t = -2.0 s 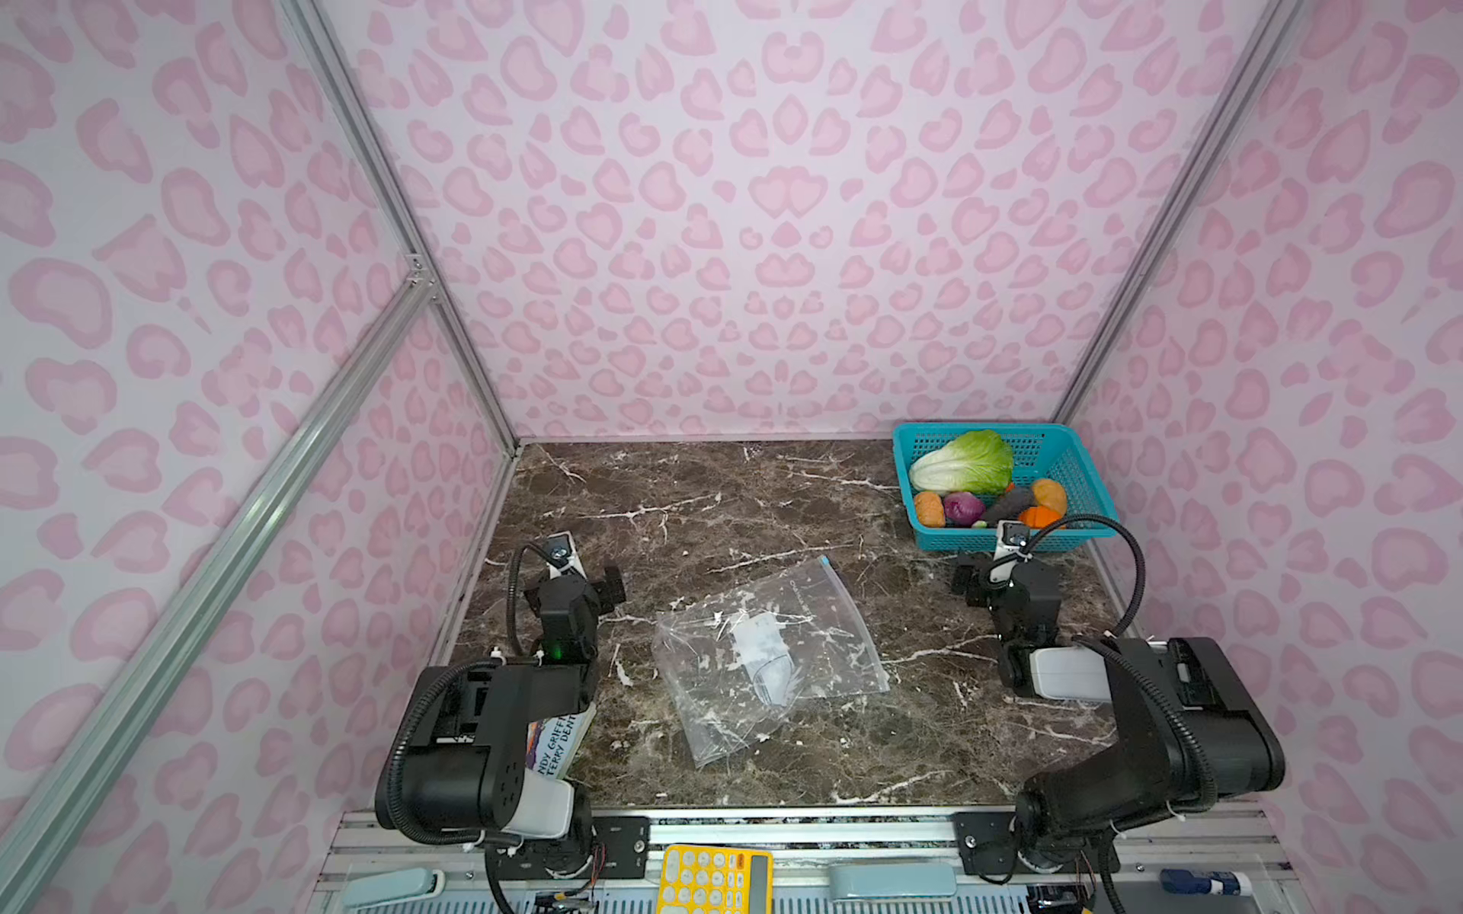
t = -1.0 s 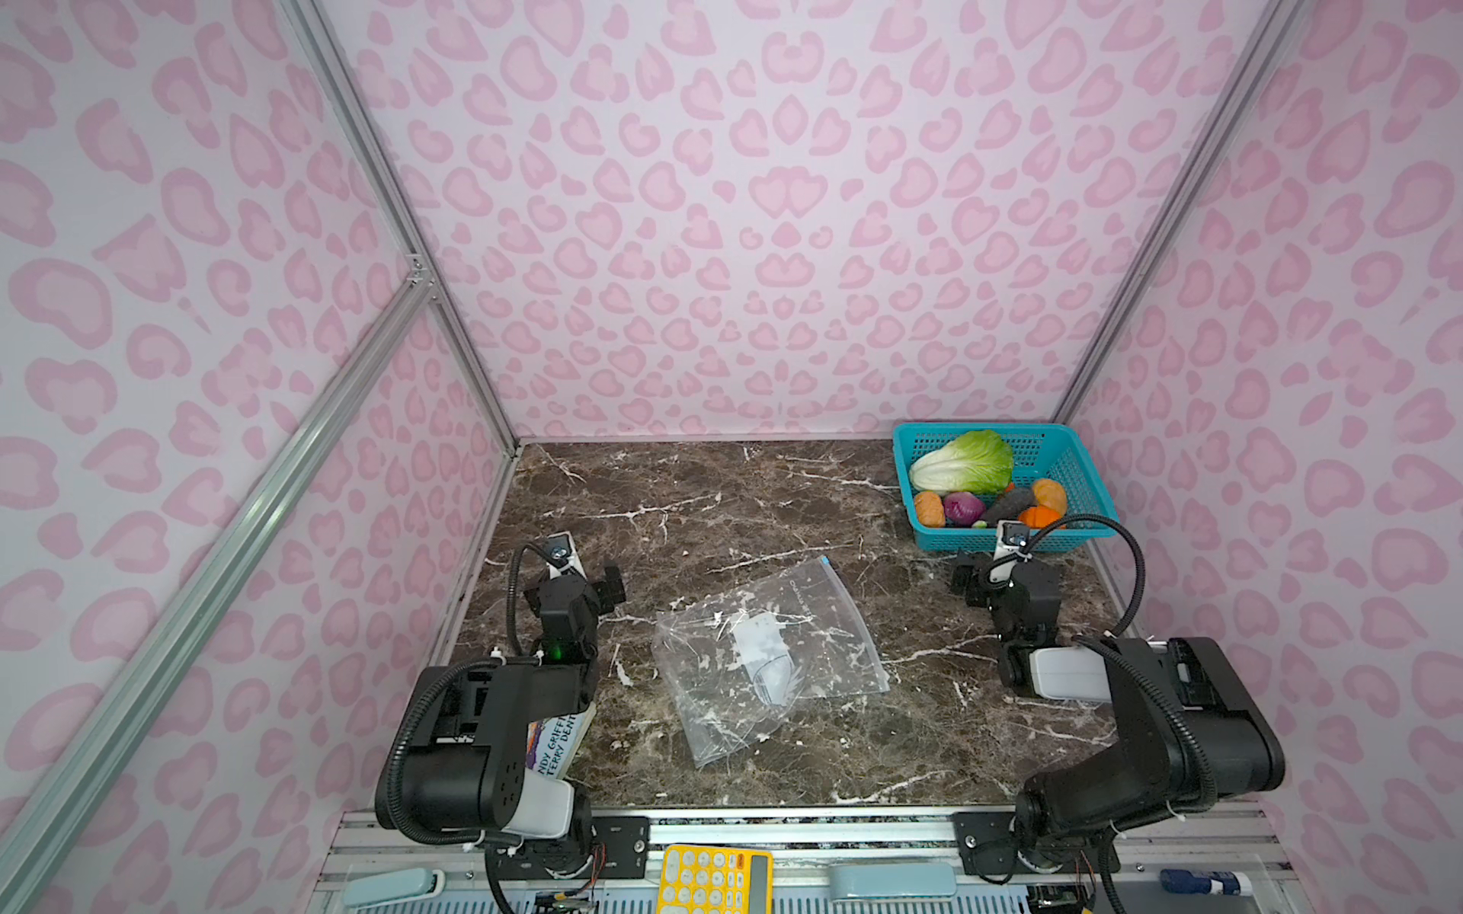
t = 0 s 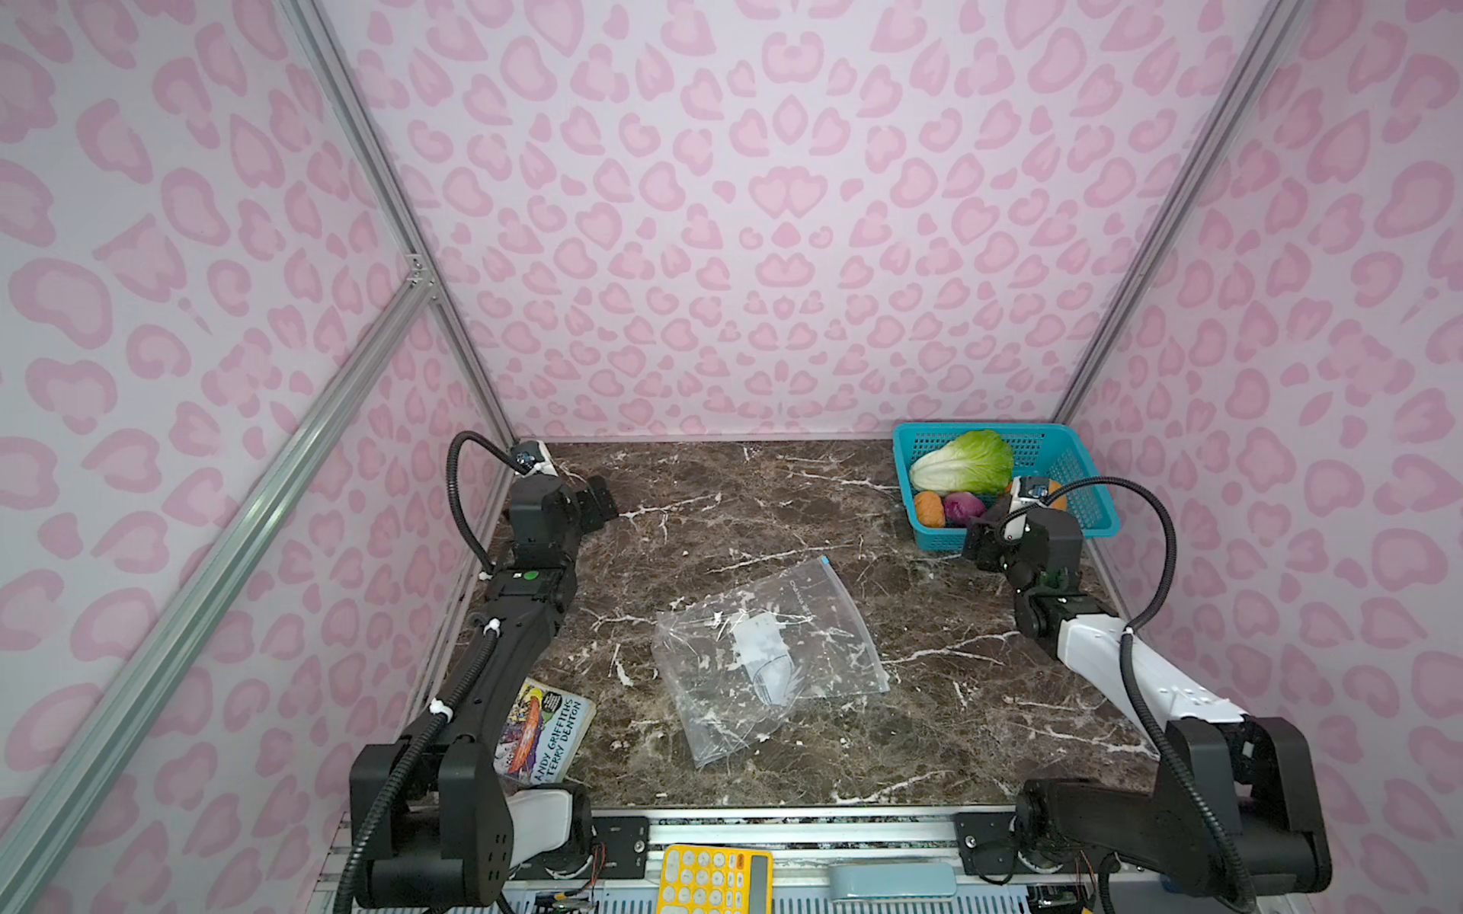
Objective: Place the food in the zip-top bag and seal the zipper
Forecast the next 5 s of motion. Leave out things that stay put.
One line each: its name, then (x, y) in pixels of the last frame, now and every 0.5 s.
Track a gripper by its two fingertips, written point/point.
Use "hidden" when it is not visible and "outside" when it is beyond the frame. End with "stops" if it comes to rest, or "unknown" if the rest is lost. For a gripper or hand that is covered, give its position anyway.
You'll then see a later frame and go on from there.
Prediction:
clear zip-top bag: (768, 656) (768, 656) (768, 656) (764, 656) (823, 534) (855, 523) (784, 532) (775, 537) (770, 542) (773, 555) (775, 553)
robot's left gripper: (541, 496)/(599, 477) (631, 527)/(680, 510) (683, 548)/(731, 536) (690, 552)/(739, 542) (687, 543)/(737, 533) (697, 538)/(743, 529) (718, 541)/(759, 531) (733, 548)/(754, 540) stops
robot's right gripper: (968, 521)/(1021, 527) (883, 581)/(922, 577) (842, 621)/(865, 618) (836, 627)/(841, 627) (868, 512)/(870, 511) (830, 538)/(832, 537) (780, 565)/(782, 563) (756, 577)/(758, 575) (742, 577)/(764, 559) (743, 557)/(782, 528) (767, 526)/(768, 525)

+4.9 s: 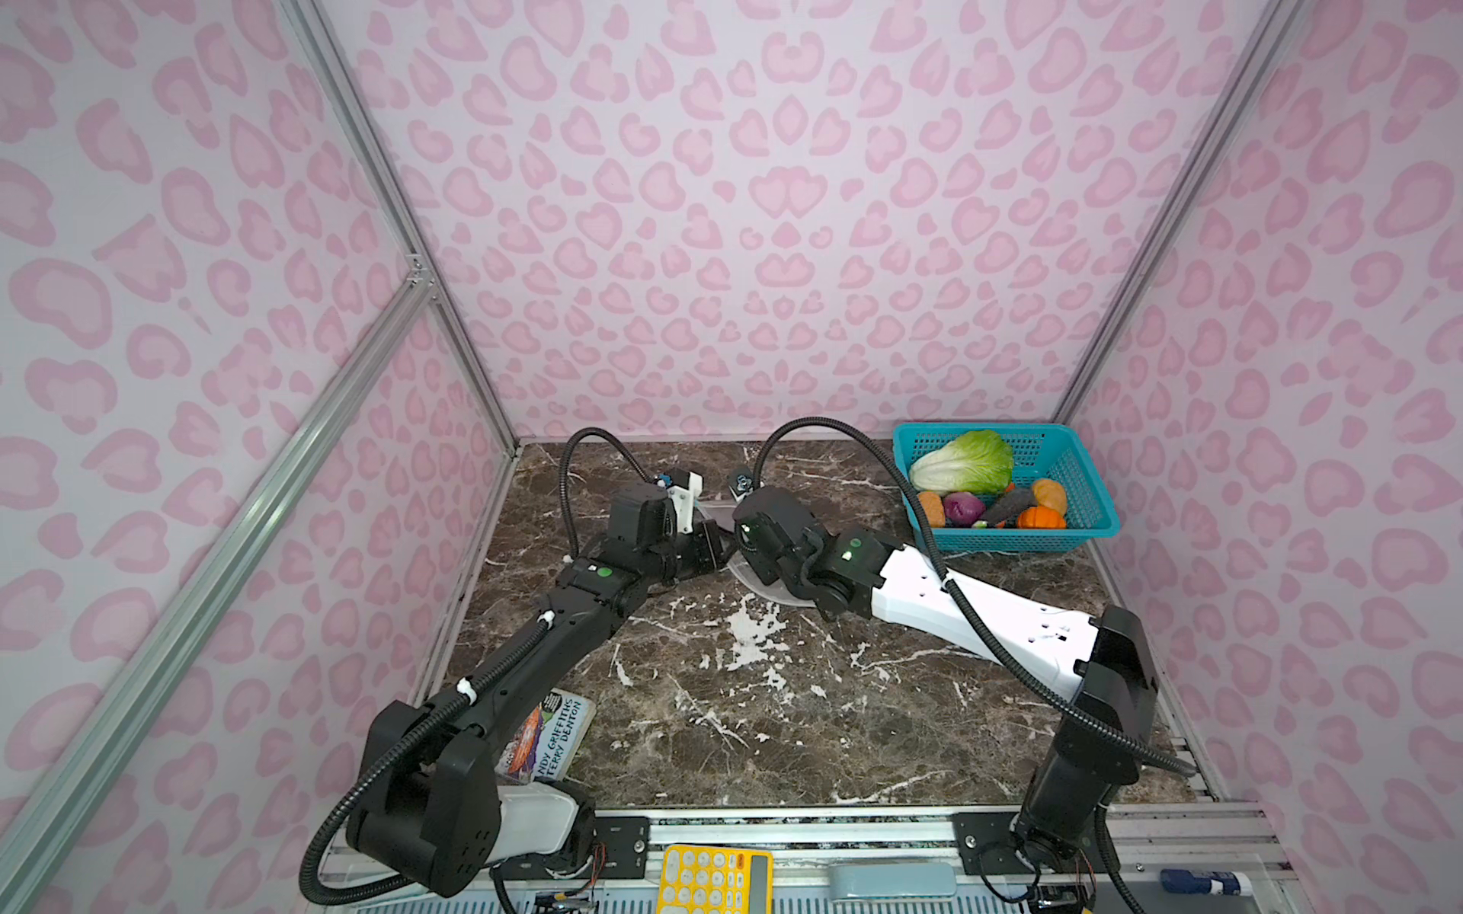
clear zip-top bag: (773, 553) (793, 555) (805, 548) (802, 560) (781, 561) (737, 545) (713, 599) (715, 600) (707, 605) stops
robot's left gripper: (739, 542)/(743, 540) (747, 567)/(772, 556) (756, 578)/(782, 566) (763, 580)/(783, 570) (772, 574)/(773, 573) (731, 523)/(732, 523) (741, 562)/(742, 562) (753, 570)/(753, 570) (743, 559)/(744, 559) stops
robot's right gripper: (766, 525)/(768, 524) (769, 535)/(771, 534) (792, 529)/(793, 528) (783, 536)/(784, 536) (783, 528)/(784, 527) (774, 519)/(775, 519) (766, 539)/(789, 539) (762, 540)/(769, 539) (731, 560)/(765, 559) (738, 542)/(764, 537) (877, 515)/(922, 530)

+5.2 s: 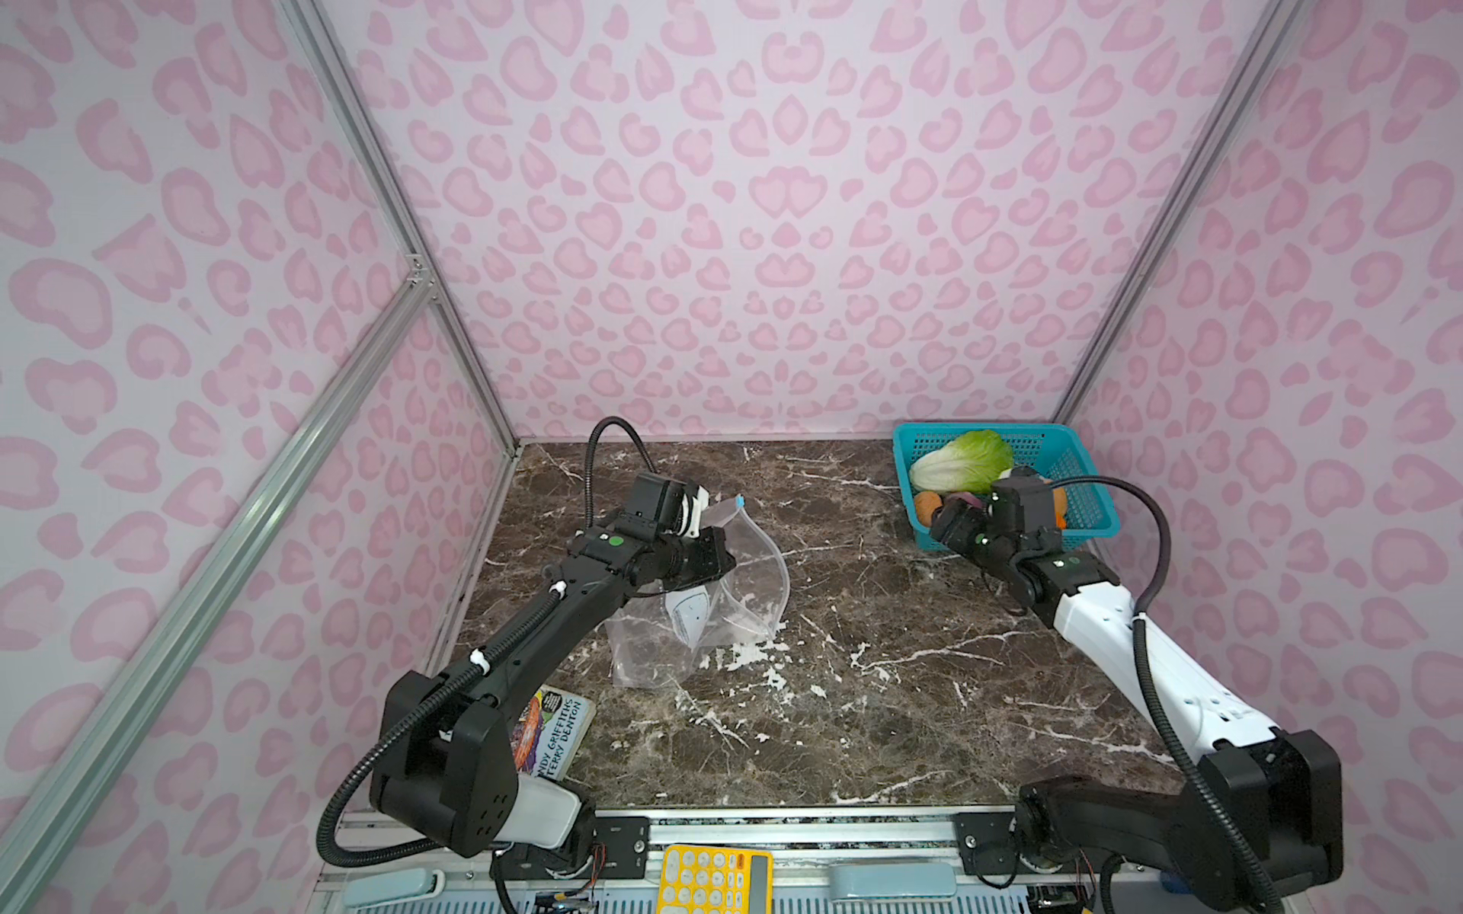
teal plastic basket: (1001, 484) (1001, 484) (996, 485) (961, 496) (902, 538) (886, 567) stops
green napa cabbage: (965, 464) (965, 464) (960, 466) (924, 486) (864, 545) (846, 587) stops
purple onion: (962, 507) (962, 507) (960, 510) (940, 529) (905, 574) (894, 604) (896, 606) (896, 606) (896, 606) (897, 602) (902, 580)
dark eggplant: hidden (1006, 505) (1003, 505) (979, 513) (926, 540) (906, 560) stops
brown potato: (928, 507) (928, 507) (927, 512) (916, 543) (899, 602) (897, 638) stops
yellow-brown potato: (1049, 494) hidden hidden (993, 481) (903, 496) (865, 519) stops
small orange pumpkin: (1040, 521) hidden hidden (1007, 508) (944, 519) (911, 537) (914, 537) (914, 537) hidden hidden (914, 537)
orange carrot with green leaves: hidden hidden hidden (965, 520) (919, 556) (903, 580) (905, 580) hidden hidden hidden hidden
robot's right gripper: (934, 513)/(976, 539) (970, 514)/(991, 546) (969, 524)/(979, 544) (976, 544)/(981, 551) (959, 580)/(965, 583) (957, 603)/(971, 607) (912, 575)/(970, 577) (881, 599)/(932, 601) (875, 602)/(923, 606) (879, 602)/(917, 606) (888, 569)/(925, 574)

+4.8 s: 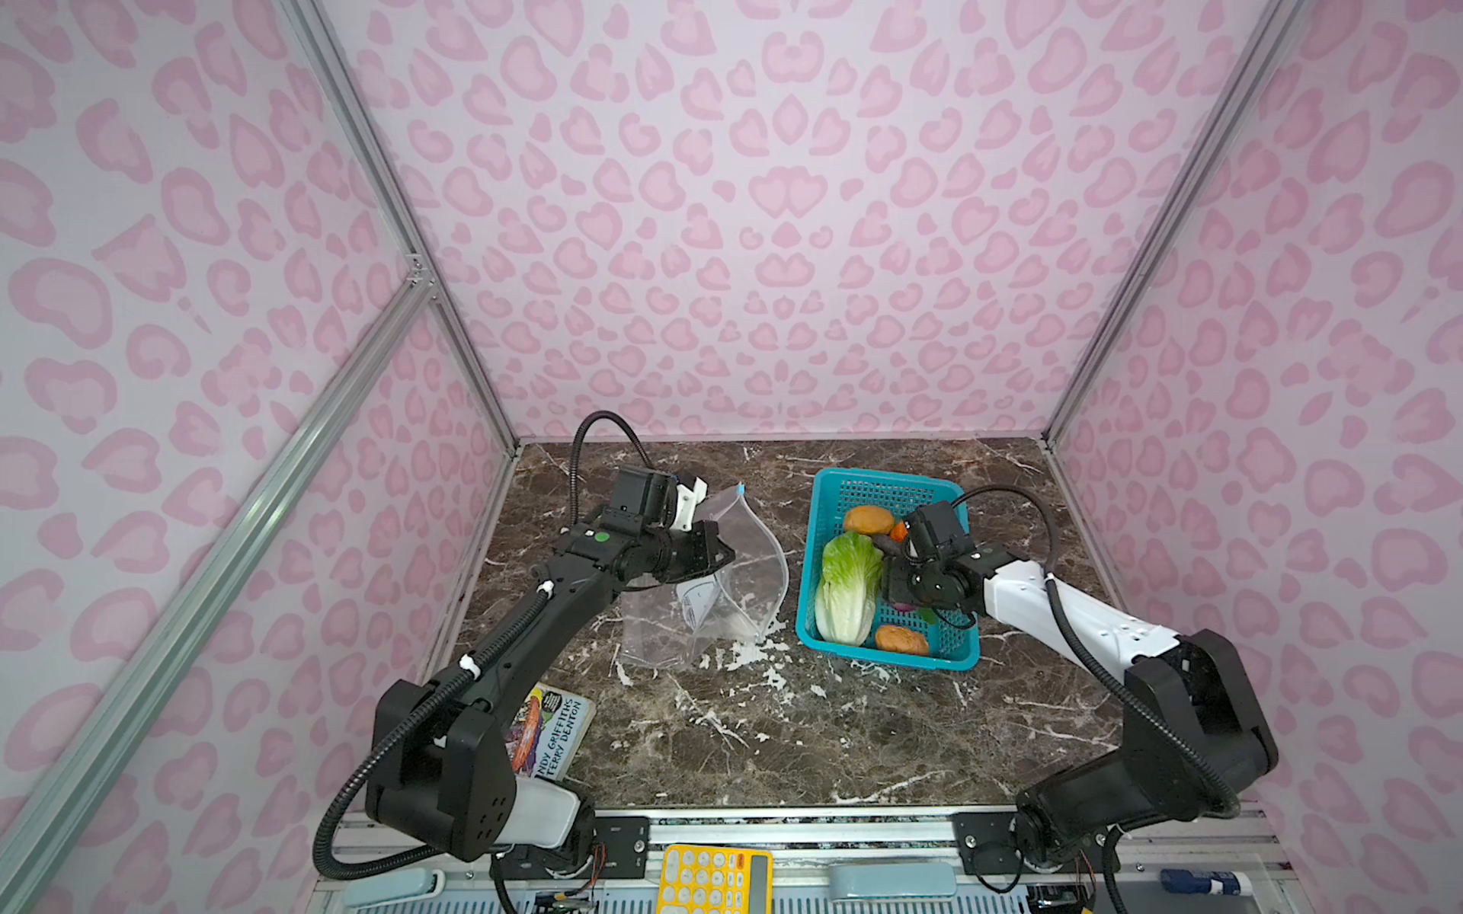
purple onion: (901, 587) (903, 569) (892, 571) (844, 552) (793, 563) (756, 575) (750, 582) (715, 599) (693, 609) stops
robot's right gripper: (883, 585)/(921, 589) (884, 559)/(919, 562) (871, 563)/(904, 567) (811, 539)/(841, 537) (752, 559)/(779, 552) (746, 574)/(776, 563) (751, 582)/(788, 569) (752, 560)/(793, 545) (828, 543)/(874, 533) (896, 560)/(937, 551) (898, 566)/(928, 554)

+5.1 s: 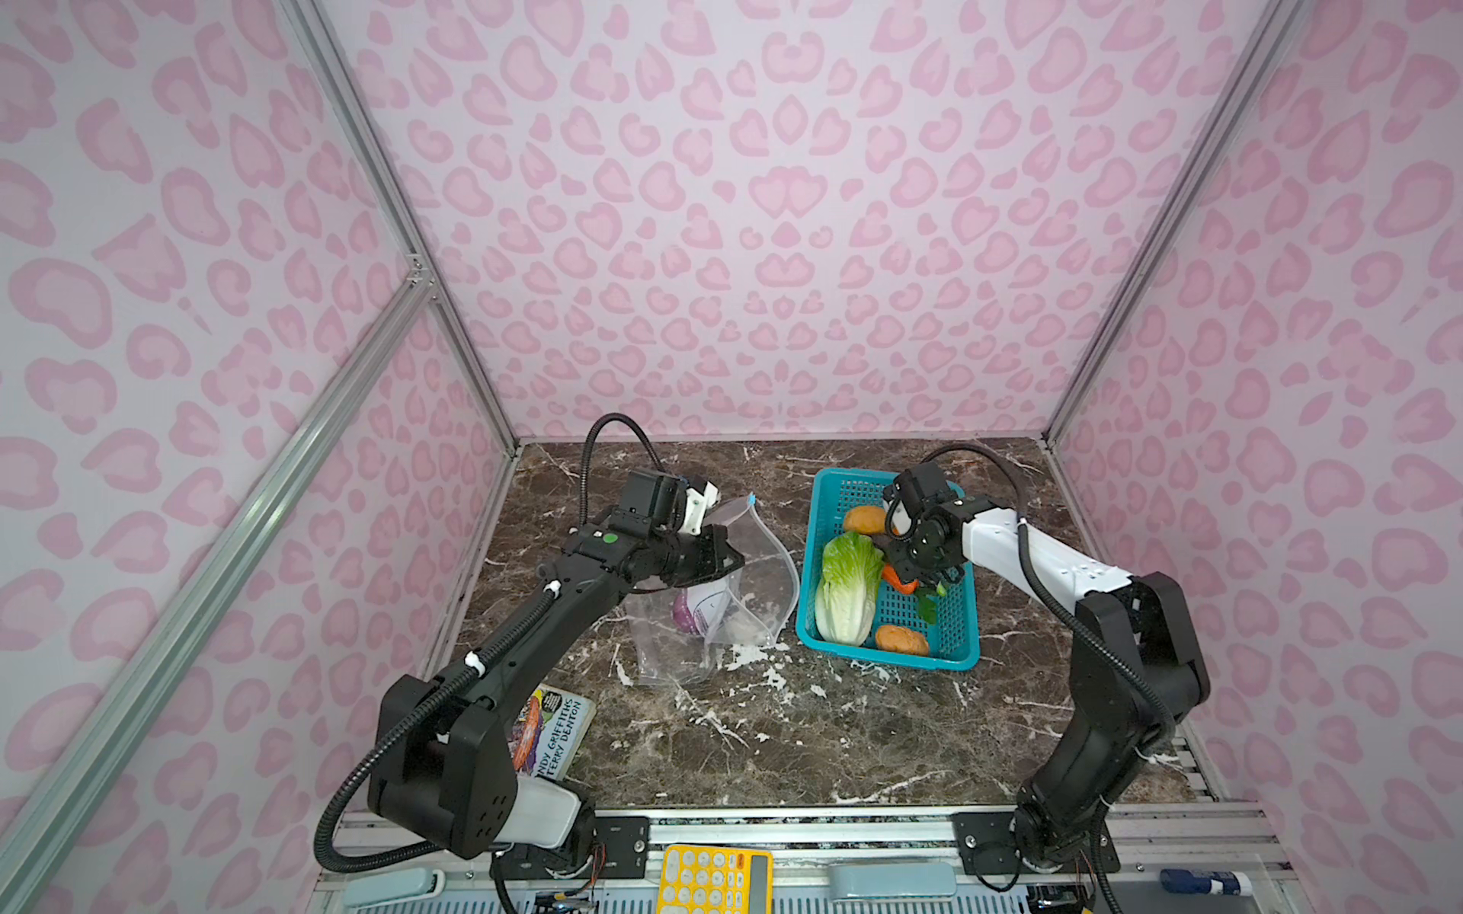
dark eggplant: (907, 562) (907, 562) (906, 562) (907, 555) (871, 544) (789, 590) (772, 587) (756, 587) (751, 599) stops
robot's right gripper: (898, 569)/(925, 558) (899, 573)/(921, 564) (904, 571)/(913, 567) (909, 565)/(919, 562) (870, 556)/(879, 554) (791, 599)/(800, 597) (764, 579)/(773, 579) (746, 587)/(756, 588) (739, 592)/(773, 592) (768, 557)/(803, 557) (874, 574)/(935, 569)

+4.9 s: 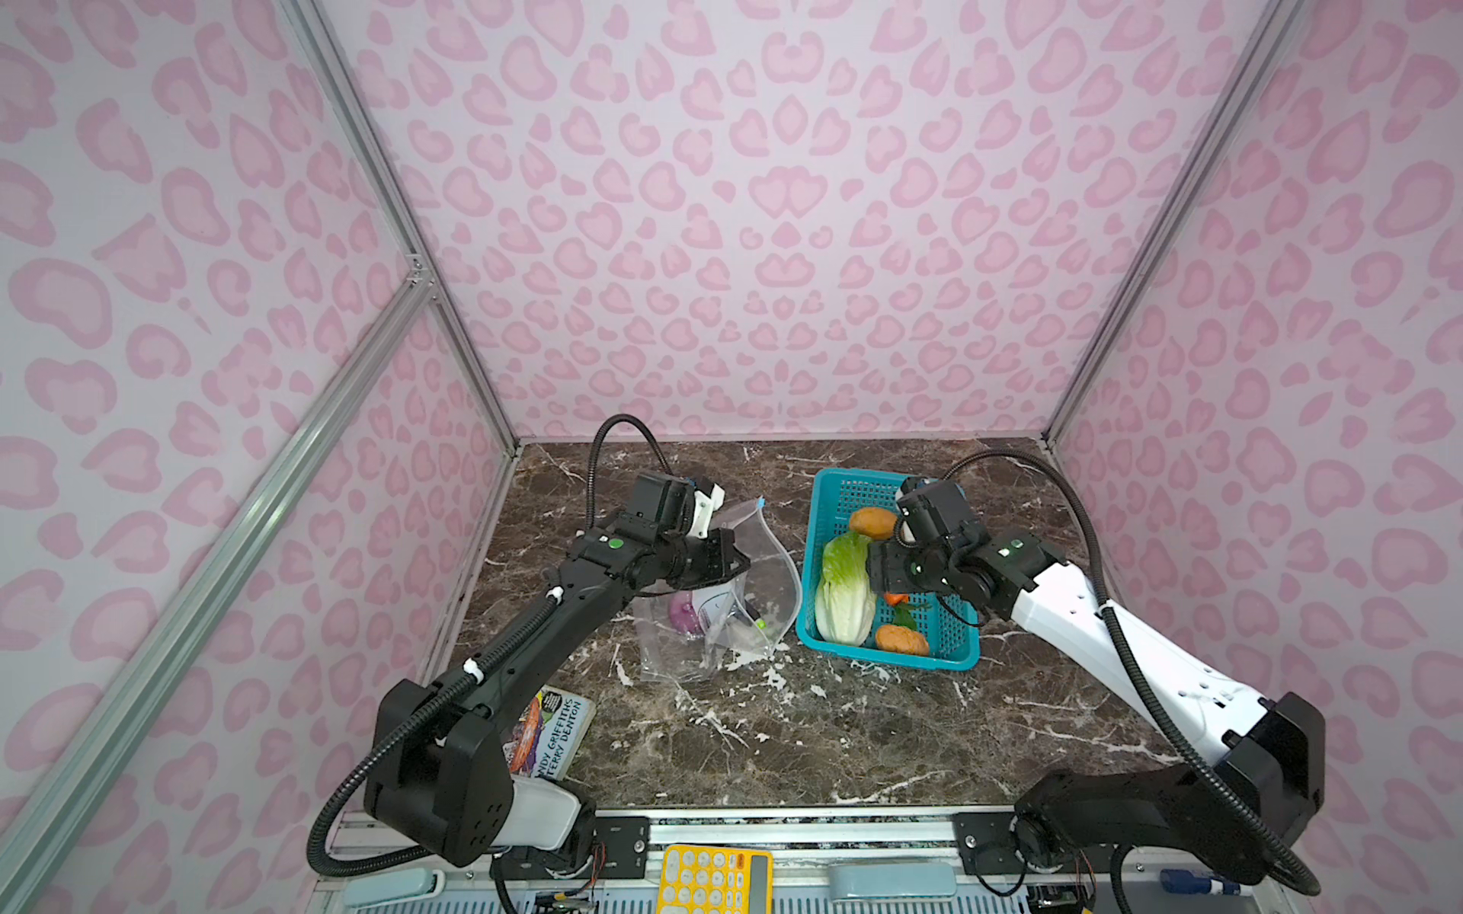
brown potato: (901, 640) (901, 641) (905, 646) (913, 649) (919, 651) (915, 624) (908, 577) (814, 571) (772, 577) (757, 581) (752, 590)
robot's right gripper: (866, 566)/(921, 562) (878, 622)/(935, 612) (879, 645)/(932, 634) (883, 651)/(932, 640) (891, 660)/(937, 651) (900, 651)/(930, 647) (895, 582)/(926, 583) (798, 571)/(819, 567) (750, 582)/(769, 576) (740, 584)/(766, 576) (736, 586)/(782, 570)

